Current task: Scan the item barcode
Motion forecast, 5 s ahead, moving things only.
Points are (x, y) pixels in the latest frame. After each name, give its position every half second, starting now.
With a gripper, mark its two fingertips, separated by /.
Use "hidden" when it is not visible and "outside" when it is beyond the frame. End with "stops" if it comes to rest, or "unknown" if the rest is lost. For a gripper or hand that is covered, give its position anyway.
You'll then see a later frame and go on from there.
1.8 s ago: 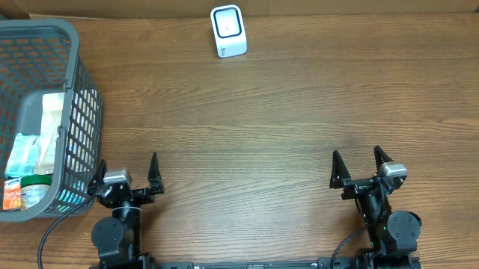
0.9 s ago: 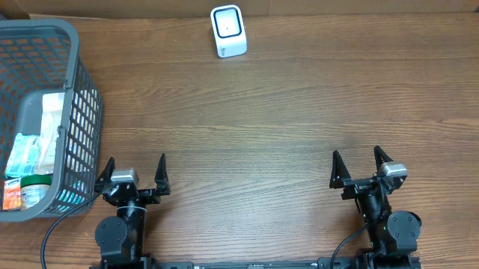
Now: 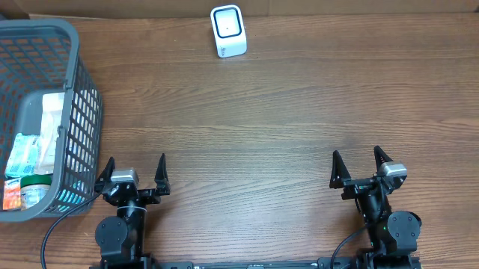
robot's left gripper: (117, 159)/(157, 156) (117, 159)/(157, 156) (116, 159)/(157, 156) (97, 154)/(145, 151) (86, 105)/(139, 103) (68, 98)/(117, 84) outside outside/(24, 138) (7, 190)/(43, 166) (13, 202)/(47, 181) (21, 191)/(54, 174)

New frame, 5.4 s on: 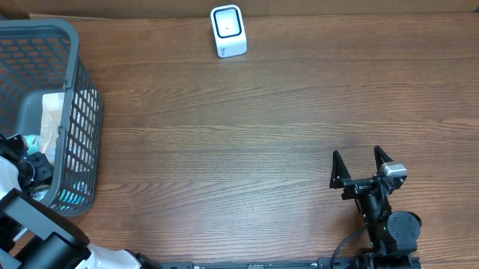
jar with green lid: (37, 189) (37, 189) (37, 188) (36, 186) (36, 185) (19, 100) (69, 74) (118, 113) (155, 120) (189, 117) (208, 117)
robot's left gripper: (30, 184)/(50, 174) (20, 171)/(41, 162) (31, 183)/(58, 173) (36, 194)/(56, 187) (32, 183)/(49, 177) (4, 91)/(24, 86) (51, 49)/(78, 54) (112, 97)/(135, 106) (150, 124)/(167, 136) (182, 110)/(196, 117) (200, 110)/(213, 116)

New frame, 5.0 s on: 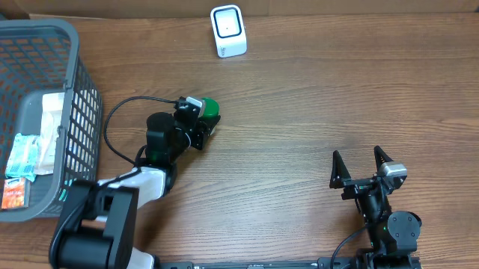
robot's left gripper: (200, 110)/(213, 116) (201, 111)/(214, 117) (192, 124)/(220, 136) (152, 119)/(189, 121) (112, 104)/(163, 106) (113, 115)/(161, 111) (10, 119)/(60, 88) (7, 134)/(43, 98) (4, 140)/(40, 103) (12, 137)/(45, 102) outside/(3, 107)

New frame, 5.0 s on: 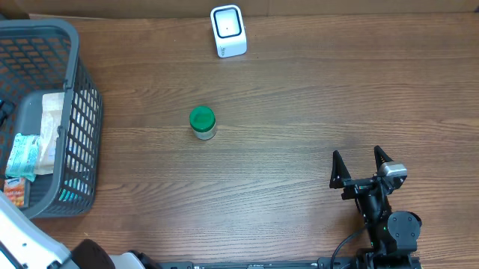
robot's left gripper: outside/(3, 107) outside/(14, 129) (6, 146)/(27, 125) (28, 136)/(54, 122) (46, 135)/(71, 125) (74, 134)/(84, 129) (77, 130)/(77, 130) (22, 82)/(22, 82) outside/(10, 59) (6, 164)/(12, 149) (50, 193)/(57, 170)

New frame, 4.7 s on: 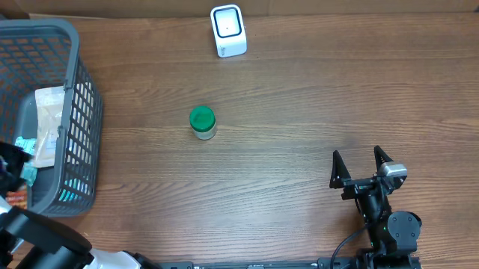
white and beige pouch: (50, 126) (50, 126) (54, 126) (55, 124) (55, 121) (54, 120) (53, 119) (48, 117) (27, 88) (21, 77) (71, 56)
gray plastic basket: (43, 120) (43, 120) (45, 123) (46, 124) (46, 124) (46, 124) (46, 124) (46, 124) (50, 139) (51, 143) (51, 143)
teal packet: (22, 161) (22, 161) (25, 162) hidden hidden hidden hidden hidden (34, 179) stops
robot's left gripper: (27, 176)/(31, 162) (52, 195)/(59, 168) (52, 173)/(60, 144) (53, 165)/(61, 137) (55, 146)/(61, 125) (68, 138)/(74, 118) (75, 131)/(77, 125) (68, 113)/(68, 110) (29, 91)/(30, 88) (21, 90)/(22, 87) (19, 60)/(23, 57)

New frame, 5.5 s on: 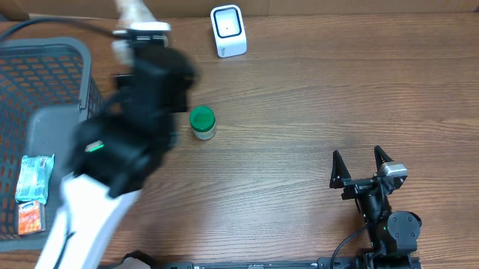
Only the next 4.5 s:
white and beige pouch: (135, 31) (210, 53) (271, 71) hidden hidden hidden (275, 96) (283, 98) (280, 90) (299, 96)
robot's left gripper: (155, 68)/(160, 68) (227, 74)/(230, 76) (253, 96)/(255, 99) (254, 99)/(256, 106) (268, 106)/(277, 130) (279, 115)/(295, 145) (269, 107)/(283, 131) (243, 83)/(257, 116) (248, 89)/(263, 120) (249, 81)/(285, 99)

